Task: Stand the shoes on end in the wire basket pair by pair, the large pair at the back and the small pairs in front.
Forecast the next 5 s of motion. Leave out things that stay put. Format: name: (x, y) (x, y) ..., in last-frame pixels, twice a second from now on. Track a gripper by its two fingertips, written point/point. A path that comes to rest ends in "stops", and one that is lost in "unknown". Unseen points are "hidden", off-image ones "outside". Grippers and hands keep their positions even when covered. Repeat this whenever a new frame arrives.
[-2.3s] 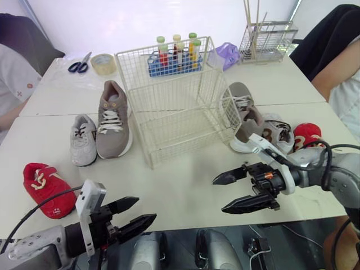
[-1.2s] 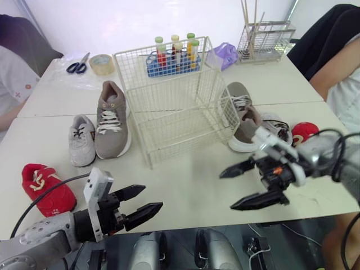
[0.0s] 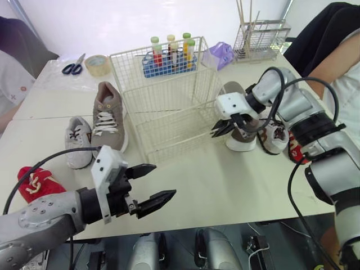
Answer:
white wire basket: (172, 100) (186, 97) (185, 97) (186, 98) (184, 98) (179, 98) stops
left gripper: (157, 167)/(177, 191) (163, 163)/(181, 186) (166, 160)/(183, 183) (166, 160)/(183, 182) (167, 161)/(184, 183) (167, 162)/(184, 184) (166, 165)/(184, 186) (170, 163)/(188, 184) (176, 158)/(196, 179) (183, 152)/(204, 173) (183, 151)/(206, 171)
right gripper: (211, 131)/(211, 137) (206, 133)/(204, 138) (201, 134)/(200, 138) (202, 132)/(203, 146) (203, 133)/(203, 144) (201, 134)/(199, 140) (195, 126)/(195, 146) (202, 123)/(206, 145) (218, 126)/(227, 138) (234, 130)/(248, 130) (241, 128)/(253, 125)

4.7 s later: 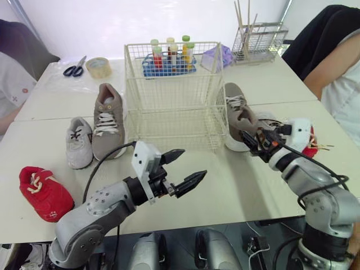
large taupe sneaker: (237, 117) (235, 116) (234, 115) (240, 89) (250, 48) hidden hidden (121, 39) (122, 45) (123, 54) (124, 63)
left gripper: (185, 150)/(207, 171) (182, 151)/(205, 170) (181, 150)/(204, 169) (179, 154)/(200, 173) (177, 160)/(195, 182) (136, 128)/(154, 147) (97, 104)/(116, 118) (58, 85)/(80, 92) (46, 77)/(68, 82) (53, 76)/(72, 82) (59, 76)/(77, 83)
right gripper: (241, 131)/(256, 127) (240, 127)/(250, 124) (242, 122)/(248, 120) (250, 98)/(255, 96) (260, 61)/(266, 59) outside outside (204, 11)/(204, 3) (202, 16)/(201, 6) (198, 25)/(197, 11) (194, 34)/(193, 16)

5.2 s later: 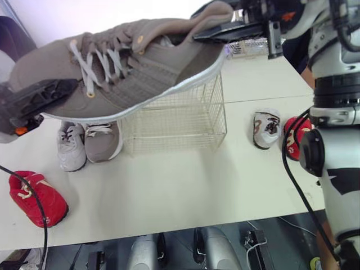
large taupe sneaker: (125, 66) (121, 52) (102, 27) (83, 5) (107, 11) (138, 21) (166, 14) (195, 2) (218, 12) (212, 28) (207, 42)
left gripper: (62, 76)/(78, 83) (57, 62)/(69, 66) (48, 40)/(56, 39) (49, 23)/(53, 17) (75, 33)/(79, 29) (101, 46)/(106, 43) (117, 66)/(128, 67) (124, 90)/(141, 94) (117, 102)/(137, 110) stops
right gripper: (192, 37)/(191, 18) (220, 18)/(223, 7) (226, 21)/(233, 16) (203, 31)/(214, 31) (187, 9)/(201, 13) (177, 2)/(190, 4) (192, 0)/(202, 0) (219, 0)/(226, 0) (228, 4)/(233, 1) (216, 22)/(224, 7) (206, 36)/(217, 11)

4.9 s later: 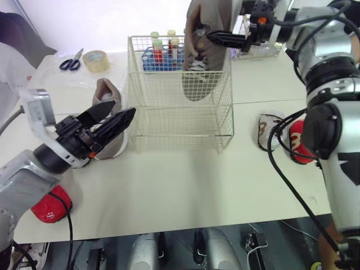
white wire basket: (181, 94) (184, 95) (187, 96) (188, 98) (190, 98) (191, 98) (192, 99) stops
large taupe sneaker: (207, 42) (209, 44) (209, 49) (204, 55) (209, 54) (212, 55) (214, 58) (217, 58) (218, 58) stops
large taupe sneaker: (109, 121) (109, 121) (109, 121) (109, 121) (109, 121) (109, 121) (110, 120) (113, 118) (112, 114) (110, 96) (100, 20)
left gripper: (116, 101)/(136, 109) (125, 99)/(144, 106) (131, 101)/(150, 108) (136, 102)/(155, 108) (137, 103)/(156, 109) (139, 102)/(157, 108) (121, 97)/(135, 101) (91, 89)/(96, 91) (94, 91)/(97, 93) (103, 96)/(106, 98) outside
right gripper: (206, 36)/(217, 11) (208, 36)/(219, 12) (206, 46)/(216, 21) (204, 50)/(213, 30) (216, 34)/(225, 13) (237, 20)/(245, 0) (235, 69)/(236, 43) (220, 154)/(207, 113) (212, 166)/(201, 125) (208, 157)/(203, 118) (213, 139)/(209, 101)

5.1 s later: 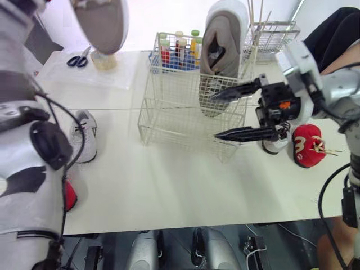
large taupe sneaker: (221, 58) (221, 58) (221, 58) (221, 58) (221, 58) (221, 58) (221, 58) (221, 58) (221, 58) (220, 59) (214, 63)
large taupe sneaker: (98, 5) (165, 7) (180, 12) (179, 12) (178, 12) (178, 19) (177, 37) (176, 52) (176, 52) (175, 53) (170, 59)
left gripper: outside (169, 1)/(175, 6) (171, 13)/(173, 22) (170, 12)/(172, 22) (170, 12)/(173, 22) (167, 18)/(172, 28) (153, 29)/(166, 39) (145, 49)/(164, 61) (160, 106)/(177, 124) (178, 157)/(193, 181) (198, 180)/(214, 211)
right gripper: (214, 136)/(210, 98) (232, 126)/(235, 88) (238, 129)/(242, 89) (239, 128)/(244, 88) (237, 126)/(243, 87) (235, 124)/(240, 85) (230, 121)/(235, 84) (232, 117)/(238, 84) (263, 108)/(275, 88) (285, 112)/(305, 105) (268, 153)/(296, 153)

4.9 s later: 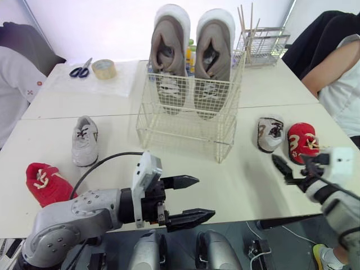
white wire basket: (193, 100) (193, 100) (189, 100) (186, 100) stops
small white sneaker: (272, 134) (272, 134) (270, 130) (251, 108) (205, 58) (170, 42) (154, 65) (143, 47) (124, 28) (141, 35) (146, 40)
left gripper: (200, 181)/(215, 212) (189, 179)/(206, 208) (185, 173)/(205, 201) (166, 151)/(182, 175) (123, 107)/(129, 123) (103, 76)/(105, 85) (111, 68)/(121, 71) (103, 58)/(112, 58) (92, 43)/(99, 40) (112, 51)/(120, 48) (118, 56)/(125, 54)
right gripper: (273, 155)/(302, 156) (249, 147)/(270, 144) (254, 139)/(269, 134) (245, 120)/(255, 110) (215, 87)/(220, 64) (194, 75)/(198, 40) (191, 85)/(198, 41) (208, 49)/(221, 7) (228, 11)/(239, 7) (186, 2)/(199, 1) (170, 0)/(180, 3)

